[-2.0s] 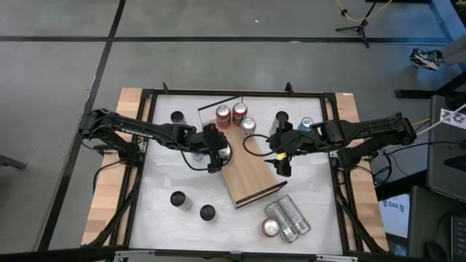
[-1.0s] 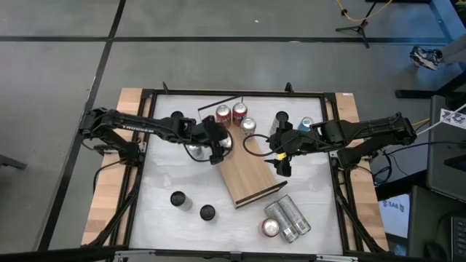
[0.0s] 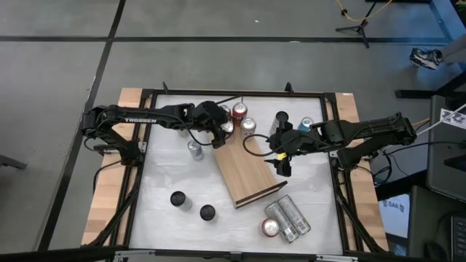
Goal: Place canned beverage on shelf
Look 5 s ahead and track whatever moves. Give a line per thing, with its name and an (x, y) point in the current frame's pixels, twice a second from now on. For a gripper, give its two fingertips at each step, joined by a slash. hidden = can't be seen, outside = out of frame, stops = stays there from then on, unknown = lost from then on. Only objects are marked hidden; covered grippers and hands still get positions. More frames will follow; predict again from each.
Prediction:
robot's left gripper: (228, 121)/(231, 132) (229, 120)/(232, 131) (230, 119)/(233, 130) (230, 119)/(234, 134) (228, 115)/(232, 132) (218, 112)/(221, 130) (214, 119)/(215, 139) stops
robot's right gripper: (265, 160)/(267, 142) (265, 160)/(267, 142) (265, 160)/(267, 142) (265, 160)/(267, 142) (264, 146)/(269, 129) (272, 121)/(280, 108) (278, 117)/(288, 106) (275, 123)/(285, 113) (276, 127)/(286, 116) (275, 124)/(283, 116) (275, 126)/(282, 117)

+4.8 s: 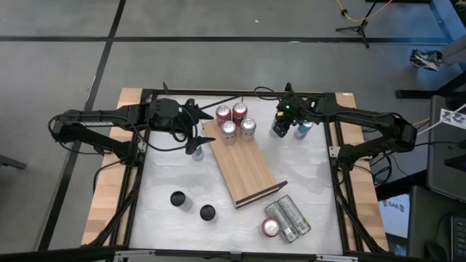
clear bottle with black cap: (278, 124) (273, 126) (269, 133) (264, 142) (259, 142) (257, 141) stops
robot's right gripper: (276, 124)/(283, 116) (272, 126)/(277, 117) (269, 127)/(271, 116) (264, 145)/(264, 134) (258, 144)/(258, 132) (255, 144)/(255, 132) (255, 144)/(255, 132) (255, 144)/(255, 132) (256, 147)/(255, 131) stops

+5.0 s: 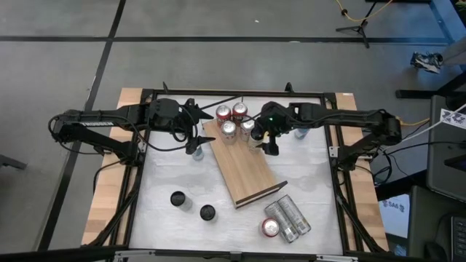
robot's left gripper: (214, 119)/(215, 138) (210, 110)/(216, 128) (180, 92)/(196, 102) (168, 104)/(185, 108) (172, 111)/(189, 114) (168, 115)/(185, 118) (170, 118)/(187, 121) stops

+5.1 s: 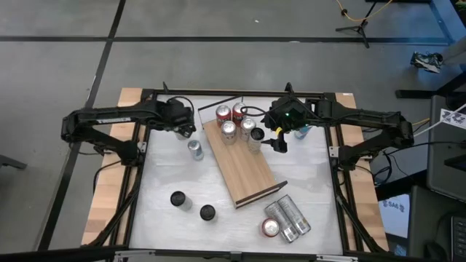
clear bottle with black cap: (179, 127) (191, 124) (211, 137) (226, 154) (230, 159) stops
robot's left gripper: (172, 118)/(184, 124) (183, 113)/(192, 121) (205, 122)/(210, 133) (225, 141)/(229, 154) (231, 149)/(234, 162) (231, 149)/(233, 162) (231, 149)/(234, 162) (231, 149)/(234, 162) (230, 146)/(234, 163) (228, 142)/(232, 160) (218, 133)/(221, 152)
robot's right gripper: (261, 142)/(261, 123) (261, 142)/(261, 123) (261, 142)/(261, 123) (261, 142)/(261, 123) (261, 142)/(261, 123) (261, 142)/(261, 123) (261, 142)/(261, 123) (261, 142)/(261, 123) (260, 142)/(260, 122) (254, 139)/(252, 119) (245, 163)/(237, 141)

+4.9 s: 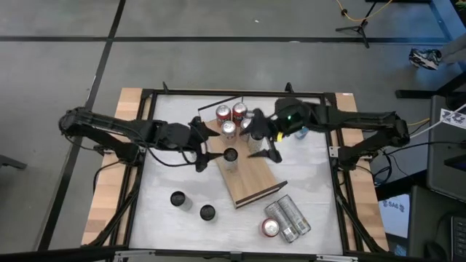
clear bottle with black cap: (231, 160) (231, 160) (231, 160) (231, 160) (231, 160) (232, 157) (234, 152) (235, 148) (237, 145) stops
robot's left gripper: (220, 135)/(224, 153) (213, 130)/(216, 148) (213, 130)/(216, 149) (212, 130)/(216, 149) (213, 130)/(216, 149) (213, 130)/(216, 149) (213, 130)/(216, 149) (213, 132)/(216, 151) (212, 137)/(214, 156) (213, 137)/(215, 156) (221, 145)/(223, 164)
robot's right gripper: (248, 156)/(241, 135) (234, 171)/(227, 151) (229, 169)/(224, 149) (229, 167)/(224, 147) (229, 169)/(224, 150) (228, 166)/(225, 153) (230, 156)/(229, 142) (232, 147)/(231, 134) stops

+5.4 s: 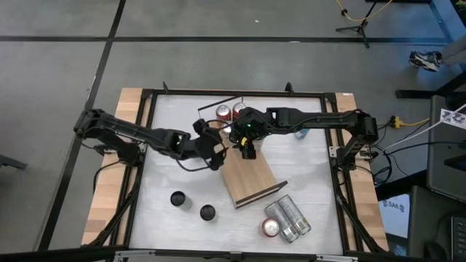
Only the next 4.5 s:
robot's right gripper: (233, 146)/(232, 133) (233, 147)/(233, 133) (233, 147)/(232, 134) (233, 148)/(232, 132) (233, 148)/(233, 131) (248, 139)/(247, 120) (246, 142)/(244, 124) (239, 148)/(234, 132) stops

